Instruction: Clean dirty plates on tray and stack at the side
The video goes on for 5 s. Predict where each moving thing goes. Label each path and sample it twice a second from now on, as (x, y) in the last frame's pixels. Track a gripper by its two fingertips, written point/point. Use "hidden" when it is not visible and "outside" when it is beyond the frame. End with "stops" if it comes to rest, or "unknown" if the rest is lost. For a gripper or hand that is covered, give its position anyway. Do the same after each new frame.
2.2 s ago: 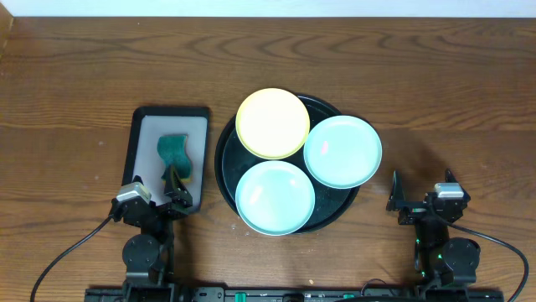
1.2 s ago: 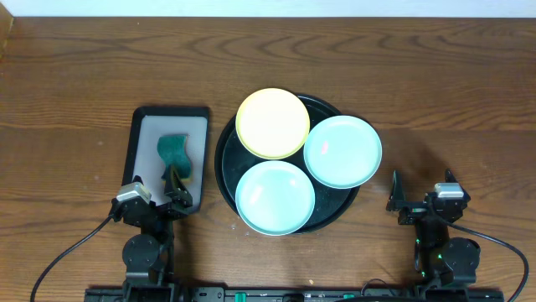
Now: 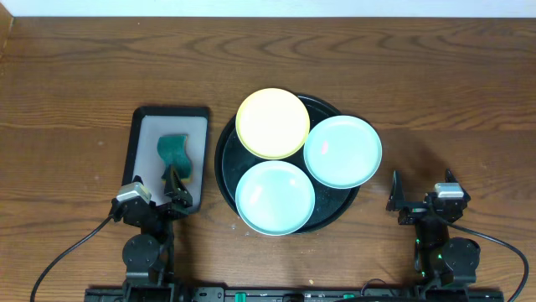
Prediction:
robot's right gripper: (396, 172)/(443, 171) (396, 172)/(443, 171) (396, 172)/(443, 171) (396, 172)/(443, 171) (396, 172)/(443, 171) (396, 172)/(443, 171) (396, 172)/(443, 171) (396, 172)/(443, 171) (396, 172)/(443, 171) (393, 172)/(439, 170) (399, 162)/(448, 158)

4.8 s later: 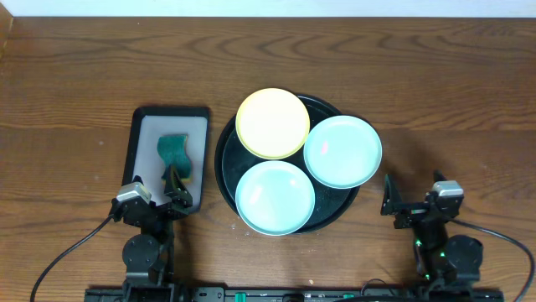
robot's left gripper: (141, 177)/(172, 167) (141, 177)/(172, 167) (141, 177)/(172, 167) (141, 177)/(172, 167) (155, 179)/(184, 170) (128, 170)/(165, 156) (132, 170)/(172, 158) (139, 178)/(175, 167) (159, 167)/(170, 164) (155, 152)/(176, 146) (157, 148)/(181, 140)
robot's right gripper: (388, 175)/(433, 171) (404, 134)/(456, 132) (388, 138)/(421, 137) (398, 163)/(431, 165) (398, 164)/(433, 167) (395, 164)/(431, 167) (383, 168)/(420, 169) (370, 174)/(407, 171) (363, 170)/(401, 167) (356, 153)/(389, 151) (343, 162)/(376, 158)

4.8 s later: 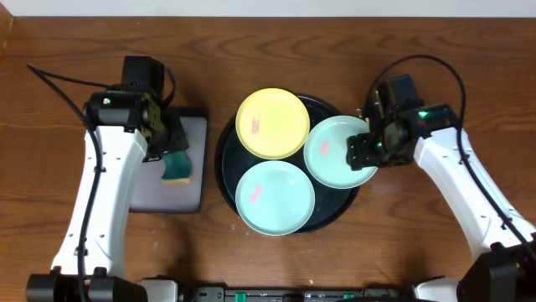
green and yellow sponge: (174, 158) (174, 158) (174, 158) (174, 158) (174, 159) (172, 155) (164, 147) (155, 147) (161, 151) stops
robot's left gripper: (153, 148)/(177, 141) (153, 151)/(175, 142) (165, 159)/(184, 152) (166, 163)/(185, 157) (170, 165)/(182, 161) (175, 164)/(177, 163) (161, 150)/(164, 149) (154, 152)/(156, 151) (157, 155)/(159, 154) stops
robot's right gripper: (348, 160)/(378, 157) (342, 163)/(378, 159) (341, 163)/(378, 158) (343, 162)/(380, 158) (343, 163)/(381, 158) (343, 164)/(382, 159) (342, 164)/(382, 159) (343, 166)/(383, 161) (343, 166)/(383, 161) (343, 165)/(383, 160) (359, 161)/(373, 159)

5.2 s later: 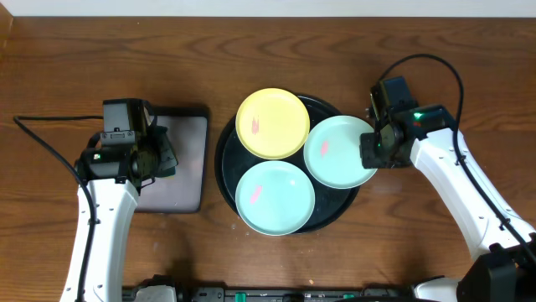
green and yellow sponge: (161, 151) (161, 151) (161, 151) (161, 151) (161, 151) (161, 146) (160, 137) (156, 119) (156, 100) (188, 103) (220, 105)
robot's left gripper: (157, 155)/(160, 154) (157, 155)/(160, 154) (157, 155)/(160, 154) (157, 155)/(160, 154) (157, 155)/(159, 154) (157, 154)/(159, 153) (155, 138)/(157, 138) (151, 122)/(153, 121) (146, 101)/(149, 100) (156, 119)/(158, 119) (171, 99)/(173, 98)
robot's right gripper: (368, 157)/(387, 157) (372, 153)/(394, 155) (377, 155)/(385, 156) (375, 153)/(384, 153) (378, 154)/(380, 154) (378, 158)/(380, 158) stops

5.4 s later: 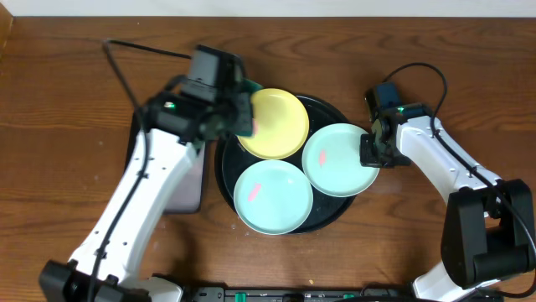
green and yellow sponge: (245, 107) (287, 126) (321, 143) (320, 149) (320, 153) (322, 154) (325, 154) (333, 153) (340, 153) (332, 154) (327, 158)
robot's left gripper: (242, 111)/(245, 111) (296, 139)/(298, 139) (321, 142)/(323, 142) (318, 150)/(320, 151) (320, 155)/(322, 155) (323, 156)/(325, 156) (328, 159)/(330, 159) (339, 169)/(341, 169) (341, 155)/(343, 155) (327, 150)/(329, 150) (326, 158)/(328, 158)

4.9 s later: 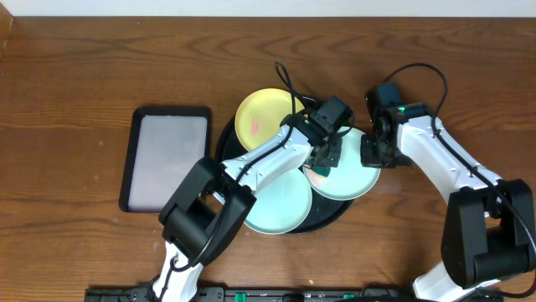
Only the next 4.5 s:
green and yellow sponge: (325, 155) (332, 159) (326, 154) (325, 161) (332, 163) (332, 151) (339, 159) (340, 177) (317, 153) (205, 146)
robot's left gripper: (324, 156)/(326, 157) (336, 167)/(337, 168) (322, 149)/(324, 150) (322, 159)/(324, 159) (341, 171)/(343, 171) (330, 146)/(332, 146) (338, 155)/(340, 155) (347, 183)/(349, 183) (323, 153)/(325, 153) (194, 135)/(197, 134)
robot's right gripper: (379, 162)/(379, 162) (379, 161)/(379, 161) (379, 162)/(379, 162) (379, 162)/(379, 162) (379, 161)/(379, 161) (379, 161)/(379, 161) (379, 161)/(379, 161) (378, 162)/(378, 162) (372, 161)/(384, 162) (368, 163)/(388, 164)

